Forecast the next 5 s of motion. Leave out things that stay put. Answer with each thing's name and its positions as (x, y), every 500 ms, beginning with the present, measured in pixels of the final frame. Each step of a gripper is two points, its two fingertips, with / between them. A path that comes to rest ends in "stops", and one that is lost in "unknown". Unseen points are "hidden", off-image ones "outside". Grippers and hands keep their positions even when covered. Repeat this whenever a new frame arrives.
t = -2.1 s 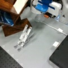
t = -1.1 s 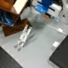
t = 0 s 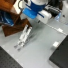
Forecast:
gripper: (30, 16)/(38, 22) (28, 11)/(37, 18) (25, 1)/(34, 10) outside/(31, 6) outside/(29, 5) outside/(28, 3) outside/(30, 2) outside outside outside outside

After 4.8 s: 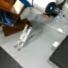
cream-colored book: (21, 2) (21, 2) (22, 5) (26, 9) (26, 13) (27, 18) (27, 23) (27, 26) (26, 29) (26, 29) (25, 29)
gripper: outside outside outside/(30, 0) (33, 3)/(34, 4) (35, 9)/(36, 10) (34, 14)/(35, 15) (33, 20)/(34, 20) (32, 24)/(33, 24) (31, 25)/(32, 26) (30, 26)/(30, 26) (29, 25)/(30, 25)

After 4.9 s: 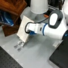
cream-colored book: (25, 29) (23, 33) (21, 37) stops
gripper: (29, 25)/(30, 25) (28, 25)/(31, 26) (27, 26)/(33, 27) (32, 25)/(38, 27) (35, 20)/(42, 23) (38, 18)/(46, 23) (39, 15)/(47, 22) (42, 15)/(50, 21) (46, 15)/(55, 20) (49, 14)/(58, 18) (53, 12)/(62, 15)

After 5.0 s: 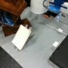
gripper: (53, 12)/(62, 15) (56, 10)/(65, 14) (58, 12)/(65, 16) (59, 15)/(62, 16) (60, 17)/(60, 17) (59, 21)/(59, 21) (60, 22)/(60, 22) (61, 24)/(61, 24) (61, 26)/(61, 26) (60, 28)/(60, 28) (60, 28)/(60, 28)

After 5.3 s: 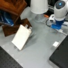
gripper: (59, 28)/(59, 28) (58, 29)/(58, 29) (58, 30)/(58, 30) (58, 30)/(58, 30) (58, 28)/(58, 28) (59, 25)/(59, 25) (59, 22)/(59, 22) (60, 21)/(60, 21) (58, 19)/(62, 21) (56, 17)/(64, 20) (55, 18)/(63, 21)

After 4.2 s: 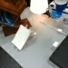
gripper: (57, 18)/(63, 20) (56, 17)/(64, 20) (54, 19)/(62, 23) (48, 22)/(56, 26) (48, 25)/(56, 29) (47, 30)/(55, 33) (47, 35)/(55, 37) (48, 39)/(55, 41) (49, 42)/(56, 42) (49, 43)/(56, 43) (51, 45)/(57, 44)

